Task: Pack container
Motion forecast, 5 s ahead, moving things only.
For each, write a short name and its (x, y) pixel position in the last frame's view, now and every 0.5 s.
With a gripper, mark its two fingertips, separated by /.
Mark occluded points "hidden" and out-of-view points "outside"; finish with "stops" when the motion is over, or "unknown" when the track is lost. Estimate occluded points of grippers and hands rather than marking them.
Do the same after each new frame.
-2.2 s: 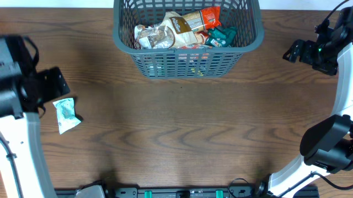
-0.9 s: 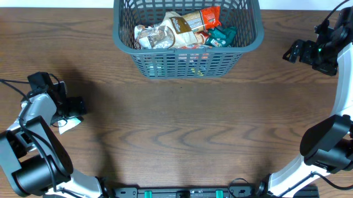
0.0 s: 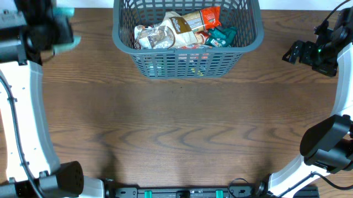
light teal snack packet: (64, 30) hidden (189, 29) (192, 36) stops
robot's left gripper: (63, 24)/(65, 24) outside (175, 9)/(179, 27) outside/(169, 11) (54, 25)/(95, 36) (62, 62)/(99, 69) (82, 102)/(113, 104) (80, 105)/(110, 105) (83, 108)/(112, 108) stops
robot's right gripper: (288, 59)/(314, 68) (287, 59)/(314, 68) (286, 61)/(312, 70) (291, 35)/(319, 41) (297, 10)/(332, 13) (289, 50)/(324, 55) (255, 87)/(286, 88) (252, 111)/(281, 113) (252, 115)/(281, 117) (256, 114)/(287, 116) (254, 110)/(285, 110)

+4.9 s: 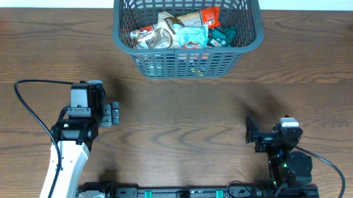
robot's left gripper: (83, 108)/(112, 108) (83, 108)/(112, 108) (83, 108)/(112, 108) (83, 108)/(112, 108) (85, 105)/(116, 105) (90, 109)/(120, 109) (93, 110)/(124, 114) stops

